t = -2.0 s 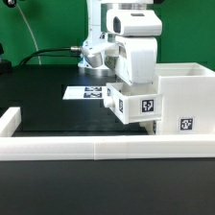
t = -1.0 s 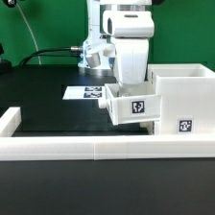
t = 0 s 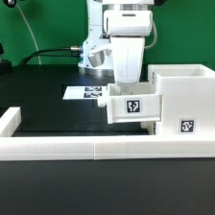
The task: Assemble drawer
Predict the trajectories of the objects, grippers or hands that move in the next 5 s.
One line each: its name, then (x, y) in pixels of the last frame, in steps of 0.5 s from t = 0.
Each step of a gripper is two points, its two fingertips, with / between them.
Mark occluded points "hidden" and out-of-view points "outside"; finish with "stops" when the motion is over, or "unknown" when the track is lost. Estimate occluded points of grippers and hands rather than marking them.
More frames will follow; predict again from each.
white drawer with knob: (132, 102) (132, 103) (132, 103) (129, 104) (127, 102) (124, 100) (122, 98) (117, 99) (119, 99) (122, 100) (125, 101)
gripper: (125, 100)/(125, 99) (125, 100)/(125, 99) (122, 100)/(121, 100) (118, 101)/(118, 101) (122, 100)/(121, 99) (119, 98)/(119, 97) (116, 93)/(116, 93) (108, 94)/(108, 93) (112, 94)/(112, 93) (116, 96)/(116, 95) (118, 97)/(118, 97)

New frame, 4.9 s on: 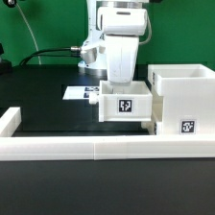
white drawer with knob: (124, 101) (129, 101) (132, 102) (134, 102) (135, 102) (135, 102) (135, 102) (138, 102) (141, 103) stops
gripper: (117, 97)/(117, 97) (124, 97)/(124, 96) (125, 98)/(125, 97) (126, 98)/(126, 97) (127, 98)/(126, 98) (127, 98)/(127, 98) (126, 98)/(125, 98) (128, 98)/(128, 98) (134, 98)/(134, 98) (134, 94)/(132, 88) (119, 77)/(117, 69)

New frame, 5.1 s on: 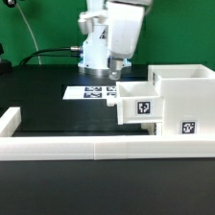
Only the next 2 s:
white drawer with knob: (142, 103) (142, 103) (142, 103) (157, 103) (170, 102)
gripper: (113, 77)/(110, 68) (91, 85)/(89, 75) (91, 99)/(93, 87) (114, 105)/(117, 92) (130, 107)/(133, 92)

